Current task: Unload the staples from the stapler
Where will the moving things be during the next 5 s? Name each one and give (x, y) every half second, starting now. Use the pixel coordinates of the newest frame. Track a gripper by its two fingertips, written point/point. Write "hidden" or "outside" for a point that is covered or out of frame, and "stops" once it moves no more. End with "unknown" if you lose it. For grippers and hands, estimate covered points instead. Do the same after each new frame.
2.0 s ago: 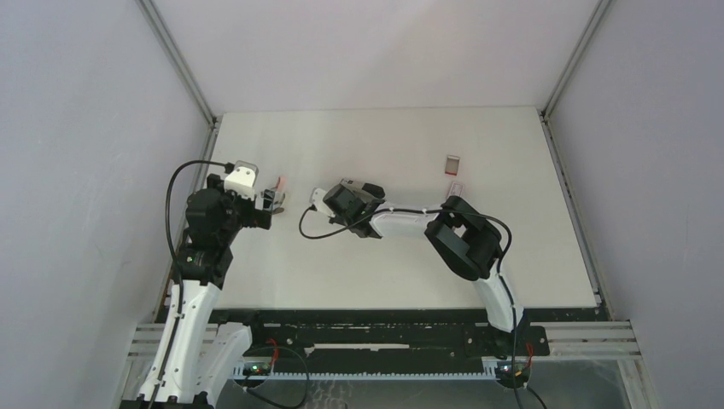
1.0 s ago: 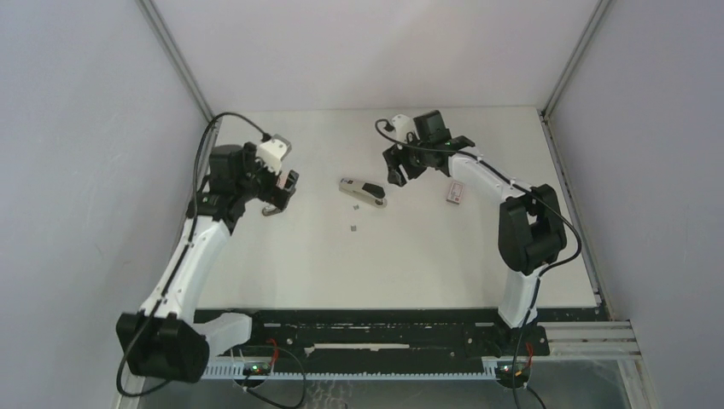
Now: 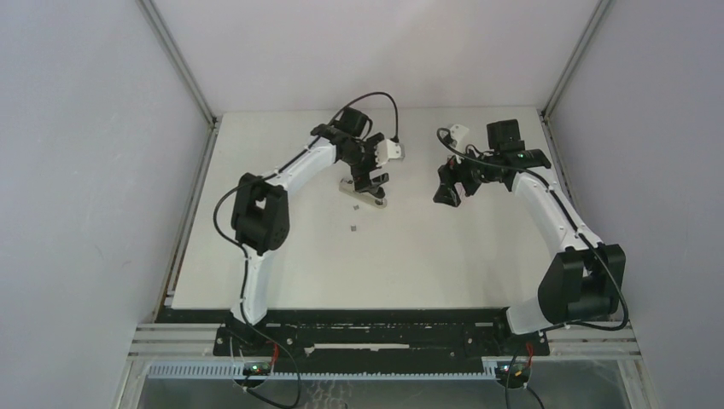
beige and black stapler: (363, 192) (363, 192) (365, 193) (363, 193) (362, 206) (367, 224) (371, 234) (370, 225) (371, 218) stops
tiny staple piece: (356, 207) (356, 207) (356, 207) (356, 207) (358, 218) (363, 235) (366, 247) stops
small square staple piece: (353, 228) (353, 228) (353, 228) (353, 228) (353, 228) (357, 240) (360, 250) stops
robot's left gripper: (374, 164)/(377, 191) (375, 179)/(373, 201) (376, 187)/(375, 199) (376, 184)/(377, 192) (370, 196)/(373, 204) (378, 214)/(381, 222) (382, 226)/(385, 233) (380, 214)/(383, 222) (377, 203)/(380, 211) stops
robot's right gripper: (435, 198)/(449, 180) (439, 200)/(451, 182) (438, 201)/(451, 183) (435, 204)/(447, 184) (428, 211)/(438, 190) (428, 212)/(438, 190) (428, 206)/(440, 185) (419, 189)/(436, 184) (410, 184)/(421, 193) (400, 189)/(406, 199) (391, 199)/(396, 208)

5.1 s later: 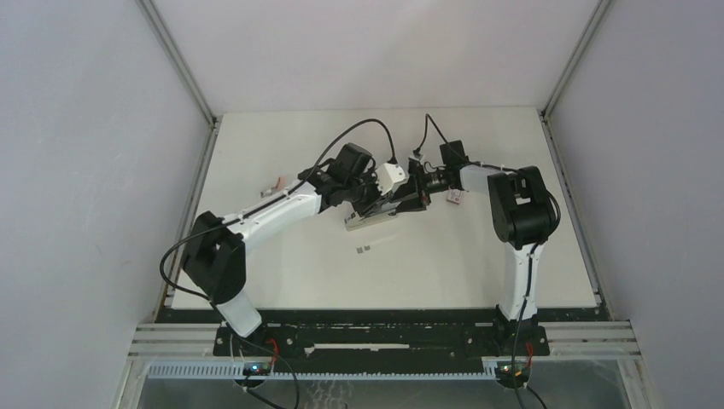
robot's left gripper: (376, 201)/(380, 209) (376, 201)/(380, 209) (375, 200)/(379, 208) (375, 201)/(379, 209) (374, 200)/(378, 208) (368, 195)/(373, 203) (351, 194)/(356, 202) (338, 205)/(343, 212) (329, 211)/(333, 219) (322, 217)/(325, 225) (317, 219)/(323, 233)
robot's right gripper: (391, 200)/(395, 209) (384, 204)/(388, 213) (382, 205)/(384, 212) (380, 203)/(382, 211) (380, 207)/(380, 210) (385, 205)/(386, 207) (398, 201)/(398, 203) (401, 203)/(401, 205) stops

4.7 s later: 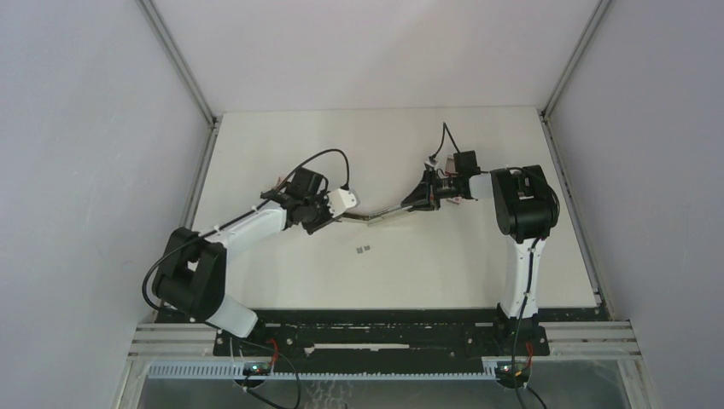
robot's left gripper: (320, 218)/(323, 226) (317, 220)/(323, 236) (315, 221)/(321, 242) (313, 220)/(320, 241) (314, 213)/(322, 234) (321, 197)/(329, 213) (318, 200)/(326, 214) (337, 184)/(345, 199) (359, 186)/(364, 199) (365, 196)/(368, 206) (367, 205)/(369, 212)
robot's right gripper: (403, 203)/(404, 206) (405, 202)/(406, 205) (405, 203)/(406, 205) (405, 203)/(406, 205) (405, 202)/(406, 205) (405, 202)/(406, 205) (405, 202)/(406, 205) (403, 196)/(404, 198) (399, 192)/(400, 194) stops

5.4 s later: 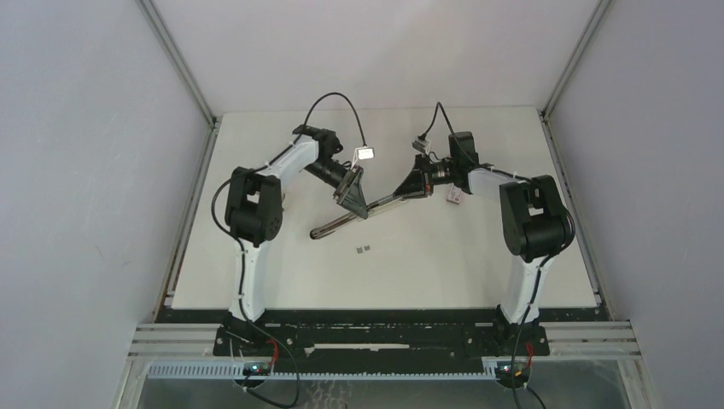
beige and black stapler: (359, 215) (358, 217) (358, 218) (359, 217) (355, 211) (344, 207) (344, 208) (350, 213) (355, 221) (352, 218) (360, 217)
robot's left gripper: (368, 212)/(368, 217) (369, 216)/(369, 218) (371, 216)/(371, 217) (372, 214)/(372, 214) (366, 207)/(369, 208) (352, 202)/(358, 205) (353, 201)/(358, 207) (358, 202)/(363, 210) stops
robot's right gripper: (393, 195)/(393, 196) (392, 196)/(392, 197) (392, 196)/(393, 197) (395, 192)/(396, 194) (407, 188)/(410, 191) (414, 186)/(418, 190) (418, 182)/(423, 183) (434, 170)/(441, 171) stops

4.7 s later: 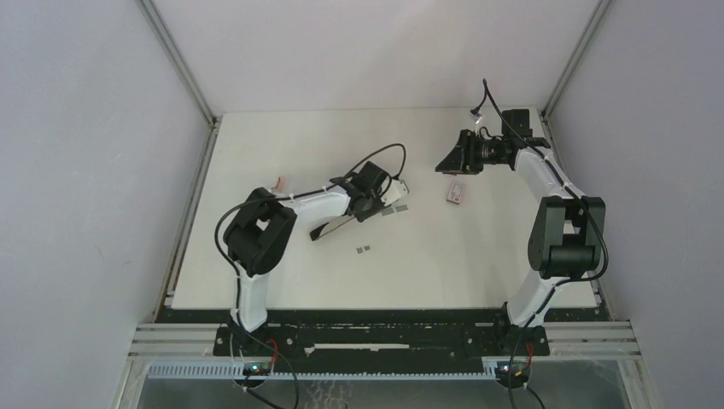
beige and black stapler: (351, 217) (367, 217) (369, 206) (361, 203) (354, 200) (345, 197) (347, 195) (348, 194) (346, 193) (349, 193) (354, 198)
robot's left gripper: (361, 204)/(365, 212) (363, 209)/(368, 215) (360, 205)/(365, 209) (360, 199)/(365, 201) (356, 193)/(360, 194) (355, 189)/(359, 190) (356, 189)/(360, 189) (359, 183)/(361, 182) (359, 182)/(362, 180) (358, 184)/(360, 182) (362, 189)/(363, 187)
robot's right gripper: (437, 168)/(443, 170) (433, 170)/(438, 171) (429, 171)/(435, 172) (392, 197)/(396, 194) (367, 227)/(371, 221) (343, 241)/(347, 233) (339, 240)/(349, 224) (346, 214)/(357, 200) (336, 231)/(348, 218) (365, 188)/(379, 182) (384, 159)/(393, 162)

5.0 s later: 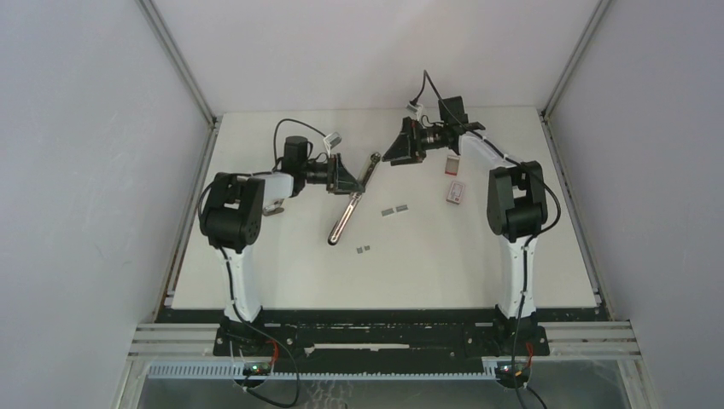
robot's left gripper: (364, 191)/(366, 189) (367, 194)/(368, 192) (369, 195)/(369, 194) (369, 195)/(369, 194) (365, 193)/(365, 190) (350, 188)/(357, 184) (342, 191)/(355, 194) (349, 194)/(364, 204) (353, 197)/(368, 209) (357, 200)/(368, 209) (359, 205)/(363, 208)
robot's right gripper: (383, 159)/(390, 163) (376, 159)/(381, 163) (375, 160)/(377, 163) (377, 165)/(378, 167) (377, 164)/(377, 166) (374, 170)/(375, 173) (373, 170)/(376, 173) (377, 178)/(381, 182) (379, 179)/(387, 185) (382, 178)/(393, 184) (387, 171)/(403, 177)

